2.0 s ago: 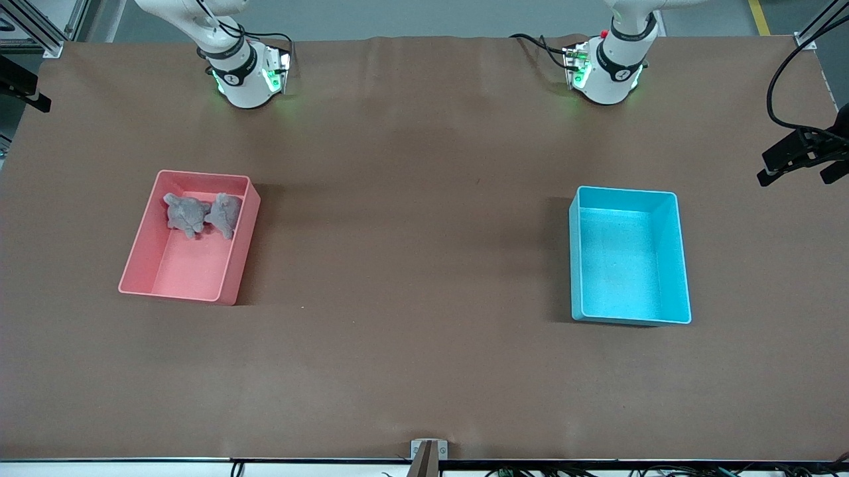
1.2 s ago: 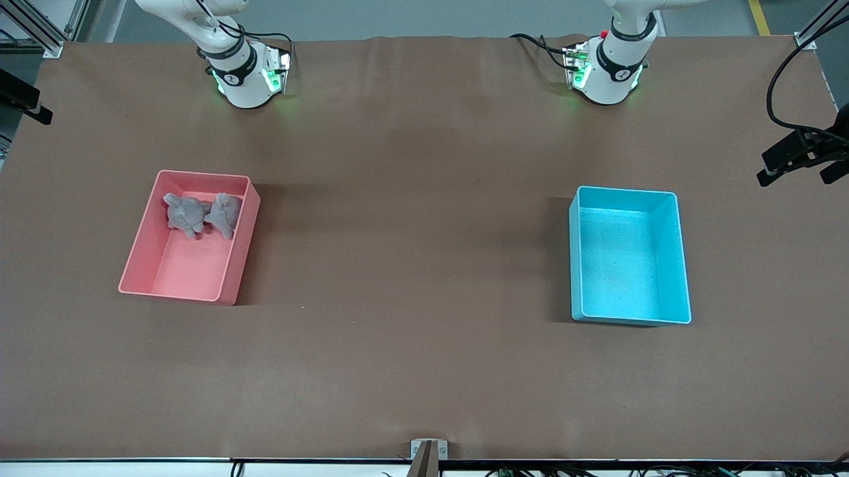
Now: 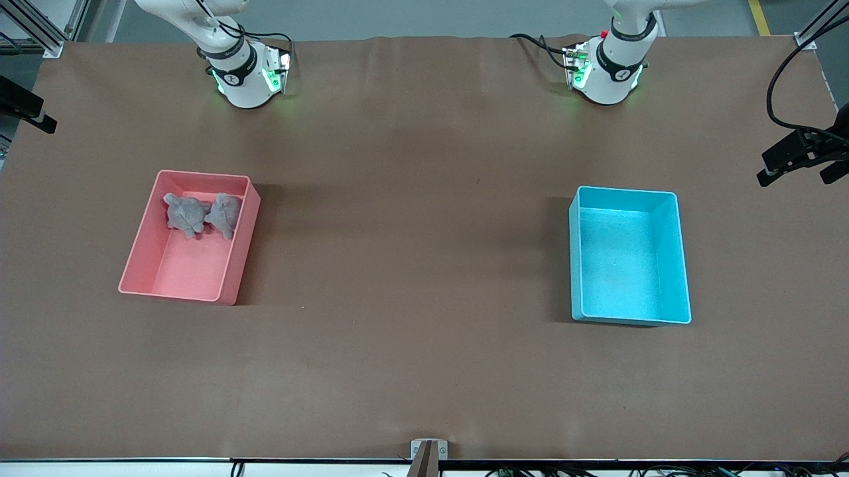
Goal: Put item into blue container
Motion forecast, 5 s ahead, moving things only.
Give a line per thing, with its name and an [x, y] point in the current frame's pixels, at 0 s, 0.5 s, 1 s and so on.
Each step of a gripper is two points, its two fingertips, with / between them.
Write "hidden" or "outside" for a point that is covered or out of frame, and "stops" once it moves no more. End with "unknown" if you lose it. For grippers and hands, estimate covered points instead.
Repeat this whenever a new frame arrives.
robot's right gripper: outside/[53, 128] outside/[54, 127] [4, 128]/[59, 127] [4, 127]/[60, 127] [16, 137]/[69, 137] [55, 188]/[102, 192] [123, 197]/[159, 204] [147, 194]/[180, 207] [171, 200]/[202, 218] stops

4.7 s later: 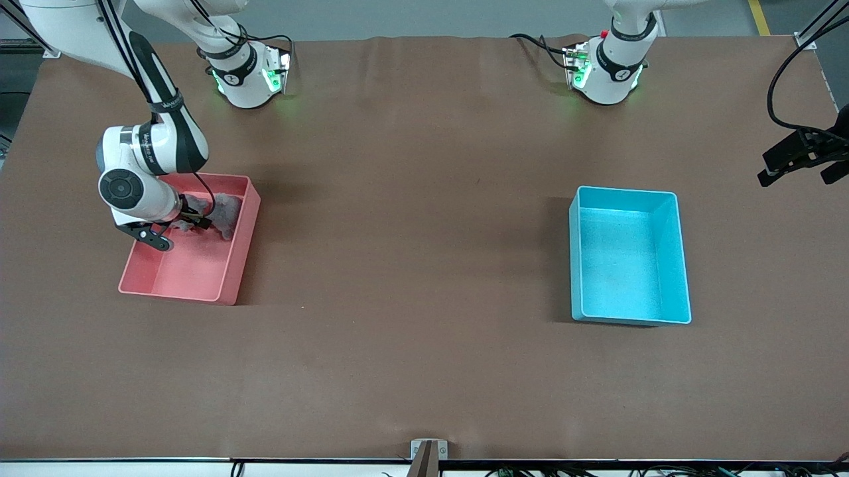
gray plush toy: [187, 215] [187, 214] [187, 214] [190, 212] [196, 209] [253, 215] [346, 226] [411, 233] [424, 237] [427, 246] [428, 253]
robot's left gripper: [763, 182]/[821, 180] [763, 182]/[821, 180] [763, 182]/[821, 180] [763, 182]/[821, 180] [763, 182]/[822, 180] [748, 190]/[805, 188] [722, 204]/[776, 204] [694, 198]/[746, 200] [622, 217]/[668, 218] [607, 223]/[651, 224] [530, 229]/[571, 227]
robot's right gripper: [170, 204]/[201, 221] [177, 207]/[196, 218] [182, 212]/[189, 215] [167, 207]/[171, 209] [182, 205]/[187, 207] [256, 221]/[259, 224] [373, 228]/[376, 231] [416, 228]/[419, 231] [422, 231]/[428, 237] [421, 228]/[437, 247] [385, 227]/[409, 255]

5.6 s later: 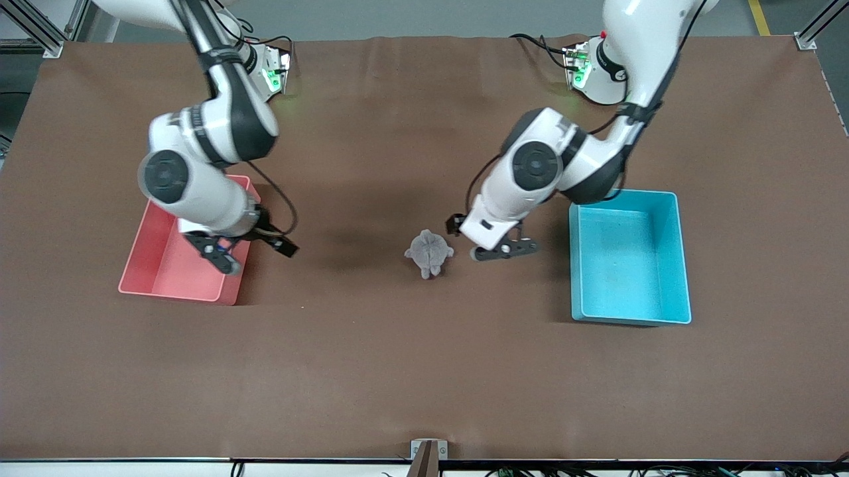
gray plush toy: [428, 253] [428, 253] [428, 253] [429, 253] [438, 250] [477, 248] [516, 246] hidden [654, 252] [652, 263] [647, 268]
gray plush toy: [223, 215] [223, 215] [223, 215] [223, 215] [223, 215] [223, 213] [224, 212] [222, 211] [212, 214] [229, 222] [305, 226]
robot's left gripper: [456, 232]/[493, 227] [413, 244]/[450, 242] [404, 255]/[439, 255] [405, 251]/[439, 252] [416, 248]/[443, 250] [430, 250]/[440, 250] [478, 248]/[489, 249] [566, 227]/[579, 228] [653, 236]/[665, 238] [645, 257]/[655, 260] [646, 267]/[656, 269]
robot's right gripper: [262, 224]/[290, 248] [200, 218]/[228, 239] [178, 219]/[205, 239] [198, 217]/[224, 235] [205, 208]/[231, 225] [209, 204]/[235, 220] [215, 204]/[235, 216] [221, 208]/[229, 213] [210, 211]/[216, 215] [205, 219]/[212, 224] [297, 229]/[302, 235]

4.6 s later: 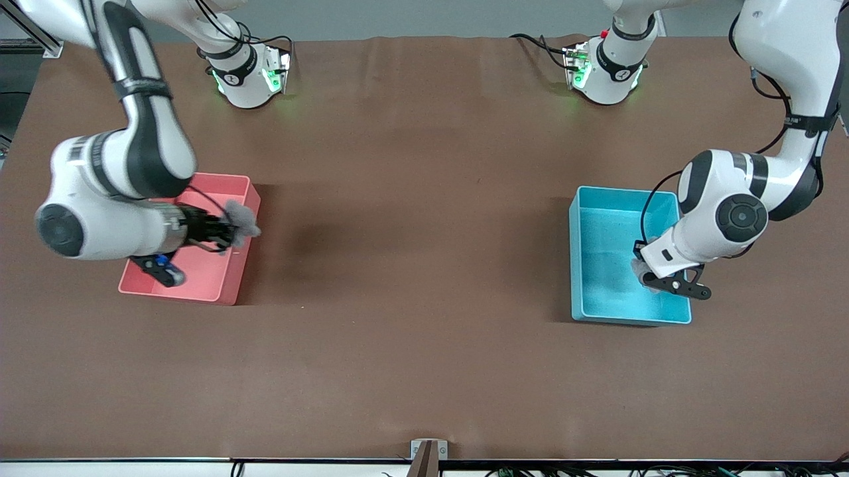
gray plush toy: [651, 268] [646, 268] [639, 268] [633, 266] stops
gray plush toy: [237, 224] [328, 227] [390, 231] [407, 235] [408, 242] [402, 247] stops
robot's left gripper: [646, 262]/[656, 265] [642, 266]/[652, 268] [635, 261]/[645, 264] [624, 256]/[647, 263] [617, 244]/[656, 255] [594, 233]/[637, 242] [492, 231]/[534, 233] [418, 239]/[456, 241] [380, 243]/[416, 243] [381, 243]/[416, 244] [388, 247]/[421, 246]
robot's right gripper: [228, 223]/[235, 227] [321, 228]/[326, 234] [395, 223]/[399, 229] [409, 232]/[413, 238] [402, 232]/[413, 248] [355, 225]/[380, 254] [246, 237]/[281, 258] [143, 246]/[185, 255] [66, 246]/[111, 252] [54, 238]/[100, 244] [58, 231]/[104, 237]

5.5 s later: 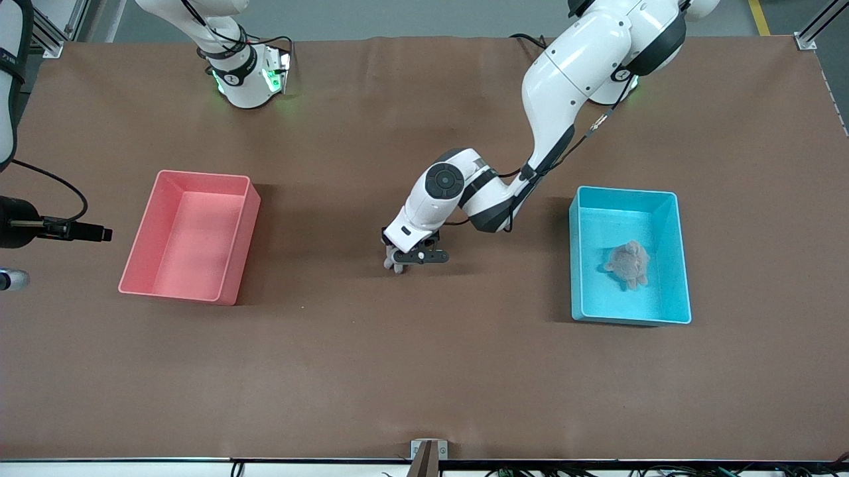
gray plush toy: [402, 250] [423, 248] [519, 238] [581, 246] [617, 258] [607, 267] stops
robot's left gripper: [393, 247]/[409, 247] [415, 244]/[425, 244] [511, 227]/[522, 229] [603, 232]/[614, 235] [621, 251]/[632, 255] [601, 262]/[611, 265] [595, 262]/[617, 270] [616, 254]/[658, 265] [655, 206]/[706, 213] [678, 181]/[733, 185] [695, 187]/[749, 190]
robot's right gripper: [63, 229]/[108, 235] [52, 221]/[99, 225] [31, 197]/[81, 201] [15, 176]/[68, 180] [14, 173]/[68, 177] [2, 160]/[58, 163] outside/[50, 127] outside/[51, 119] stops

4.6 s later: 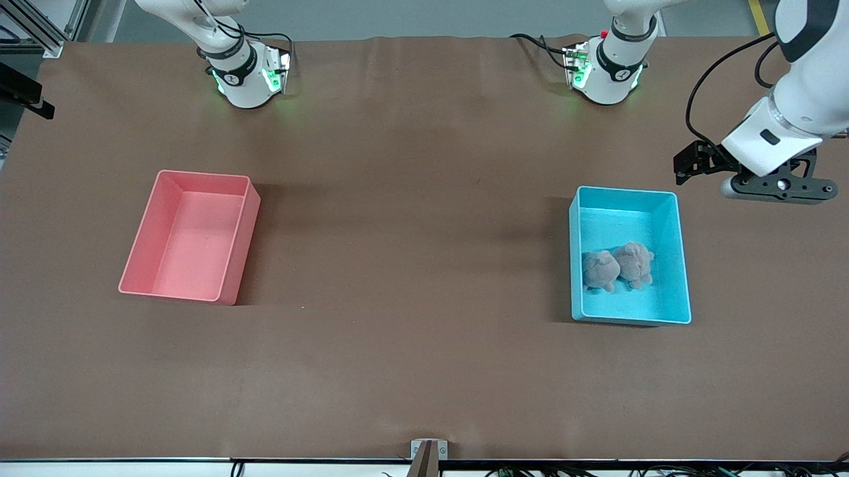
robot's left gripper: [679, 181]/[733, 185] [697, 188]/[751, 191] [747, 187]/[805, 187] [748, 184]/[808, 187] [745, 186]/[805, 190] [738, 190]/[796, 194] [736, 191]/[795, 195] [739, 191]/[797, 195] [737, 191]/[796, 195] [753, 190]/[813, 193] [756, 192]/[814, 191]

